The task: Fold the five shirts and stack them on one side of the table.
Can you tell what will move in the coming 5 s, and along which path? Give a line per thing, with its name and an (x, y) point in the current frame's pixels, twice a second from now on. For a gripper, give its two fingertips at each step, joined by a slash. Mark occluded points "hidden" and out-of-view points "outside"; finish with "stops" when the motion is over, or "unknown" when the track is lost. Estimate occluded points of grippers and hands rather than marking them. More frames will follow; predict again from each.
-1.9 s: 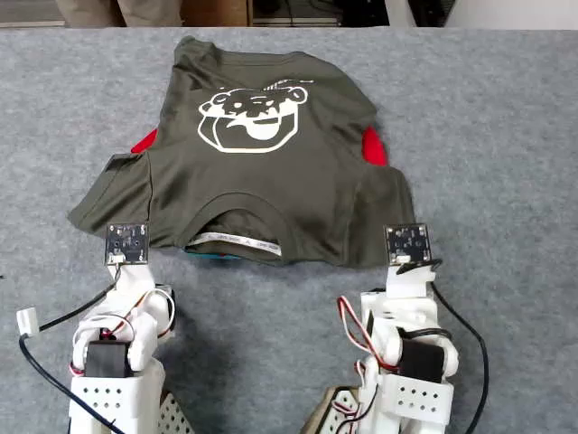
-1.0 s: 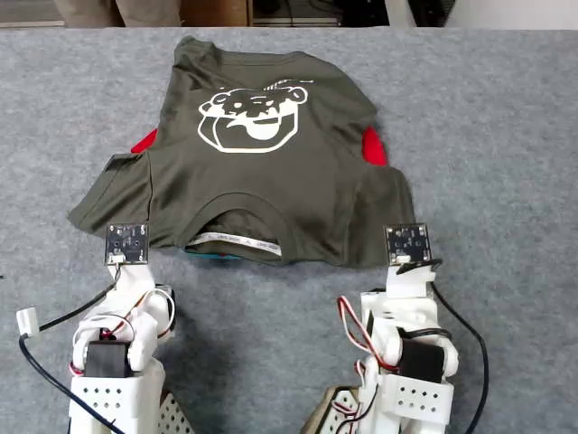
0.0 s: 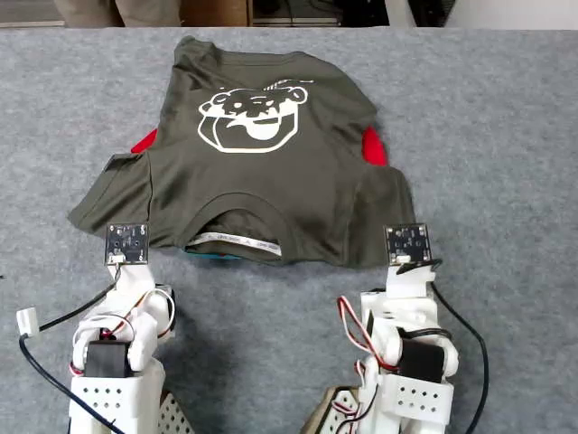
left gripper: (137, 303)/(148, 303) (137, 303)/(148, 303) (137, 303)/(148, 303) (137, 303)/(148, 303) (137, 303)/(148, 303) (137, 303)/(148, 303) (143, 303)/(154, 304) (148, 305)/(159, 306) (126, 296)/(137, 297) (85, 272)/(95, 270) (44, 248)/(54, 244)
right gripper: (383, 300)/(394, 300) (383, 300)/(394, 300) (383, 300)/(394, 300) (383, 300)/(394, 300) (383, 300)/(394, 300) (383, 300)/(394, 300) (383, 300)/(394, 300) (381, 300)/(393, 300) (363, 280)/(378, 278) (321, 230)/(344, 223) (280, 179)/(311, 169)

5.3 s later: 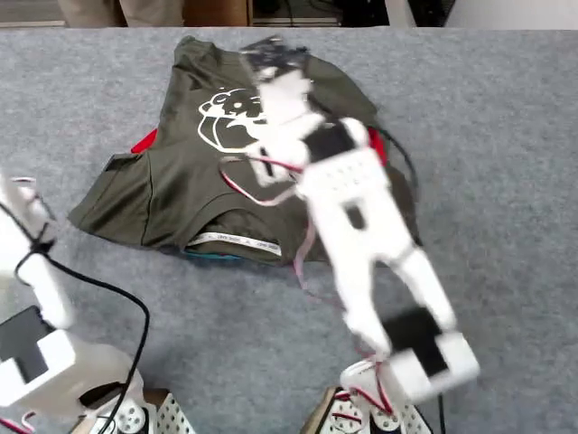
olive green shirt with white print: (257, 165) (257, 165) (263, 159) (278, 144) (294, 128) (276, 156) (258, 184) (240, 212) (242, 210) (243, 208) (244, 204)
red shirt: (262, 150) (262, 150) (264, 147) (270, 139) (275, 131) (279, 149) (283, 167) (287, 185) (289, 184) (291, 182) (290, 178)
left gripper: (20, 233)/(29, 228) (41, 233)/(50, 228) (55, 234)/(64, 228) stops
right gripper: (255, 149)/(291, 136) (247, 146)/(277, 136) (258, 131)/(283, 123) (298, 96)/(317, 91) (339, 61)/(350, 60) (308, 65)/(320, 63) (278, 69)/(289, 66) (247, 72)/(258, 69) (263, 104)/(276, 100) (269, 125)/(285, 121) (271, 102)/(286, 98)

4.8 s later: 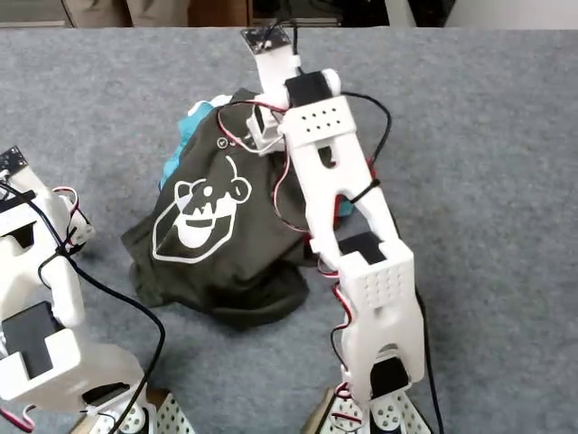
olive green shirt with white print: (243, 207) (246, 200) (249, 196) (253, 193) (255, 190) (254, 191) (253, 191) (249, 185) (280, 129) (376, 88) (465, 109)
red shirt: (291, 181) (289, 174) hidden hidden hidden hidden (282, 172) stops
left gripper: (56, 235)/(65, 230) (56, 235)/(65, 230) (57, 234)/(66, 229) (59, 234)/(68, 228) (59, 234)/(68, 228) (56, 235)/(65, 230) (53, 236)/(62, 231) (53, 236)/(62, 231) (54, 236)/(63, 231) (76, 223)/(88, 219) (139, 184)/(184, 189)
right gripper: (269, 121)/(287, 116) (275, 74)/(285, 71) (281, 66)/(292, 62) (287, 57)/(298, 53) (287, 60)/(298, 55) (260, 107)/(273, 98) (232, 155)/(248, 142) (228, 132)/(241, 123) (276, 46)/(287, 41) (404, 3)/(416, 1) (506, 27)/(518, 27)

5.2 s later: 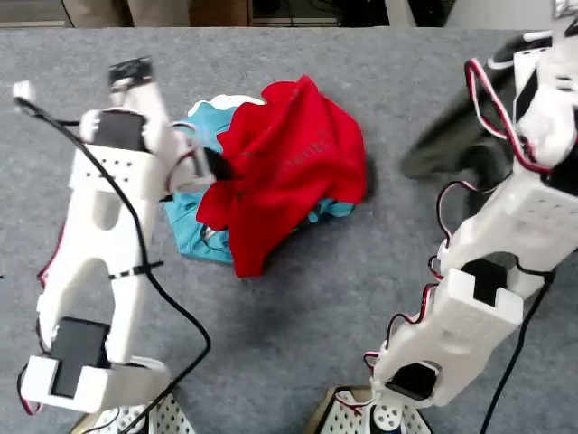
olive green shirt with white print: (492, 127) (438, 165) (426, 166) (416, 166) (415, 166) (415, 166) (415, 166) (415, 166) (415, 166) (415, 166) (409, 169)
red shirt: (282, 172) (282, 172) (272, 163) (230, 152) (87, 144) (61, 163) (60, 166) (60, 166) (58, 168) (54, 170) (54, 172)
turquoise shirt: (239, 183) (239, 183) (242, 182) (221, 180) (126, 176) (104, 184) (103, 184) (98, 185) (94, 184) (90, 183) (102, 181)
white shirt: (230, 149) (230, 149) hidden hidden (100, 198) (76, 204) (76, 204) (76, 204) (77, 203) (79, 201) (75, 207)
royal blue shirt: hidden hidden hidden (246, 174) (238, 168) (238, 168) (238, 168) (230, 165) (164, 139) (61, 98) (49, 134)
left gripper: (172, 163)/(237, 174) (217, 149)/(278, 156) (218, 148)/(252, 152) (182, 149)/(193, 149) (25, 156)/(35, 145) (5, 127)/(25, 96) (129, 133)/(175, 122) (189, 162)/(213, 164) outside outside outside
right gripper: (531, 45)/(542, 45) (470, 101)/(480, 102) (441, 114)/(451, 115) (417, 125)/(428, 126) (415, 128)/(426, 128) (415, 128)/(426, 128) (415, 128)/(426, 128) (415, 128)/(426, 128) (415, 128)/(426, 128) (415, 128)/(426, 128) (406, 130)/(416, 130)

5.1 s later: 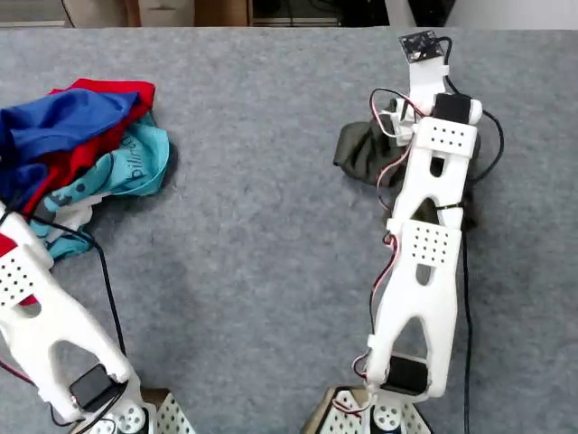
olive green shirt with white print: (408, 169) (356, 145) (304, 121) (301, 164) (303, 178) (310, 183) stops
left gripper: outside outside outside (0, 233)/(38, 217) (6, 246)/(52, 230) (7, 249)/(57, 233) (8, 250)/(58, 233) (11, 252)/(58, 234) stops
right gripper: (404, 130)/(415, 130) (347, 91)/(357, 87) (291, 51)/(300, 45) (280, 69)/(290, 62) (305, 120)/(329, 102) (364, 142)/(387, 123) (330, 203)/(353, 179) (289, 240)/(303, 214) (253, 269)/(255, 242) (252, 261)/(254, 249) (256, 246)/(258, 237)

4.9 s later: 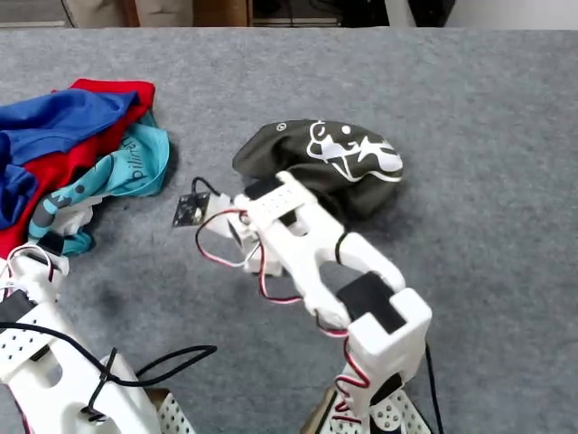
olive green shirt with white print: (312, 184) (312, 178) (286, 173) (190, 192) (238, 216) (260, 232) stops
left gripper: (14, 255)/(58, 236) (15, 255)/(59, 236) (21, 255)/(67, 238) (25, 253)/(72, 237) (25, 253)/(72, 237) (88, 242)/(142, 238) (138, 245)/(184, 254) (181, 253)/(215, 274) (188, 253)/(220, 277) (193, 262)/(211, 278) (194, 262)/(203, 269)
right gripper: (255, 250)/(256, 241) (251, 216)/(255, 207) (200, 123)/(207, 114) (125, 63)/(132, 55) (241, 107)/(249, 100) (345, 152)/(354, 145) (366, 167)/(375, 161) (368, 177)/(377, 172) stops

